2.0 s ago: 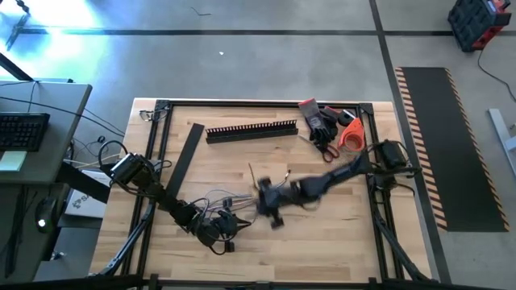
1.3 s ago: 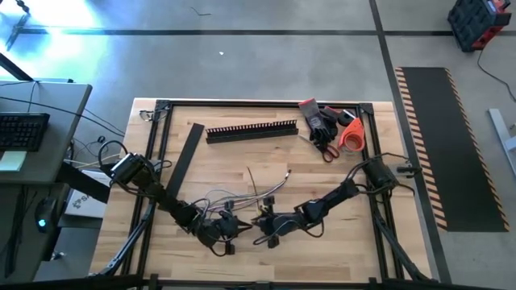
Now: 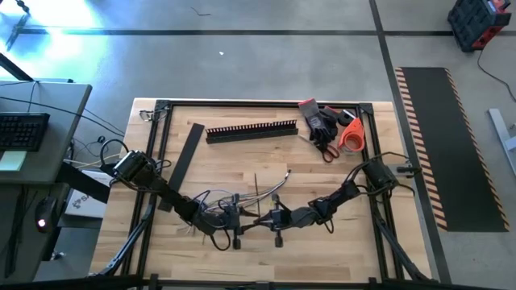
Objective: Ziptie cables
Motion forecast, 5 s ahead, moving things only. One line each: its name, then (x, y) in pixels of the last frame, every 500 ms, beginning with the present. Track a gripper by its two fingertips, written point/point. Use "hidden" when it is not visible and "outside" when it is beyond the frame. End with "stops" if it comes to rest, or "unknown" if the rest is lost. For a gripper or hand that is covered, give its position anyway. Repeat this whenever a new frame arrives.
robot's left gripper: (261, 217)/(261, 223) (262, 220)/(262, 221) (262, 221)/(262, 222) (260, 220)/(260, 220) (258, 221)/(258, 221) (260, 223)/(260, 223) (261, 220)/(261, 220) (245, 222)/(245, 222) (252, 229)/(250, 237) (256, 227)/(254, 235) (264, 231)/(262, 238)
robot's right gripper: (254, 222)/(254, 222) (254, 223)/(254, 223) (254, 223)/(254, 223) (256, 225)/(256, 223) (266, 233)/(264, 221) (264, 223)/(263, 217) (256, 219)/(256, 216) (256, 221)/(256, 217) (257, 222)/(256, 217) (259, 223)/(258, 219) (262, 229)/(262, 224)

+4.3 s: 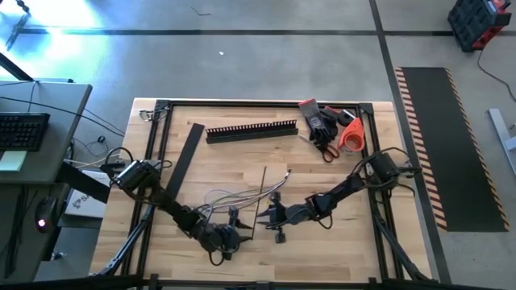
black zip tie: (259, 203) (260, 203) (259, 201) (251, 196) (250, 196) (249, 196) (249, 200) (250, 203) (250, 207) (251, 212) (252, 215)
robot's left gripper: (253, 229)/(252, 236) (259, 227)/(257, 235) (265, 230)/(264, 234) (265, 225)/(265, 225) (254, 224)/(254, 224) (254, 226)/(254, 226) (254, 226)/(254, 226) (254, 226)/(254, 226) (249, 224)/(249, 224) (250, 224)/(250, 224) (253, 224)/(253, 224)
robot's right gripper: (256, 221)/(256, 217) (262, 228)/(261, 223) (264, 233)/(263, 228) (264, 230)/(264, 225) (256, 204)/(257, 198) (252, 174)/(257, 166) (246, 180)/(248, 172) (247, 183)/(247, 183) (246, 189)/(246, 189) (251, 201)/(251, 201) (251, 206)/(251, 206)

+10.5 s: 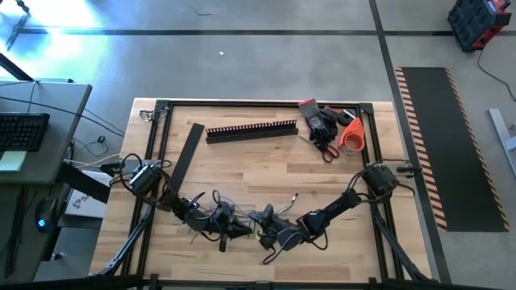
black zip tie: (252, 224) (252, 230) (250, 228) (256, 225) (262, 221) (263, 219) (261, 220) (260, 222) stops
robot's left gripper: (252, 230)/(252, 230) (255, 229)/(255, 229) (254, 227)/(254, 227) (263, 231)/(263, 231) (266, 220)/(266, 220) (266, 219)/(266, 219) (264, 228)/(264, 231) (262, 231)/(261, 237) (265, 226)/(264, 232) (265, 225)/(265, 228) (265, 226)/(264, 226)
robot's right gripper: (249, 215)/(249, 215) (249, 225)/(249, 225) (250, 223)/(249, 220) (268, 228)/(269, 218) (266, 237)/(271, 224) (266, 226)/(269, 220) (267, 223)/(267, 223) (267, 223)/(267, 223) (266, 227)/(266, 227) (267, 228)/(267, 228) (274, 236)/(274, 236)

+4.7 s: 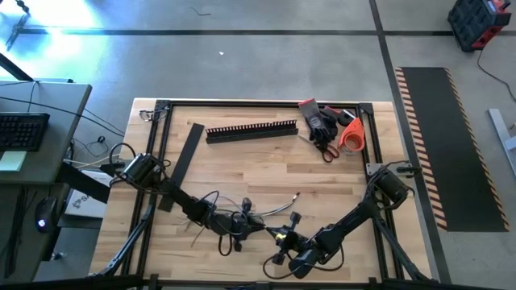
black zip tie: (262, 224) (262, 224) (262, 225) (262, 225) (264, 226) (273, 226) (283, 227) stops
robot's right gripper: (267, 228)/(267, 228) (288, 241)/(288, 240) (269, 248)/(270, 243) (264, 227)/(265, 222) (267, 228)/(267, 228) (293, 239)/(293, 239) (330, 234)/(331, 234) (319, 243)/(319, 243) (271, 231)/(272, 224) (265, 222)/(265, 219) (270, 227)/(270, 227)

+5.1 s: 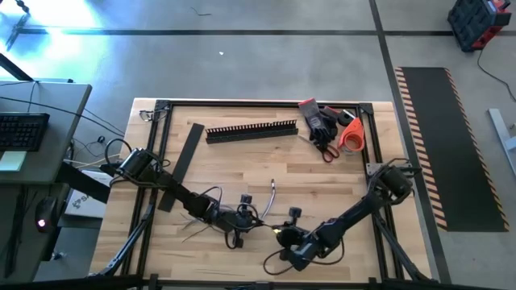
robot's right gripper: (275, 229)/(275, 229) (280, 231)/(281, 228) (263, 225)/(264, 217) (261, 223)/(262, 219) (262, 221)/(262, 221) (286, 223)/(286, 223) (267, 231)/(268, 224) (258, 224)/(259, 219) stops

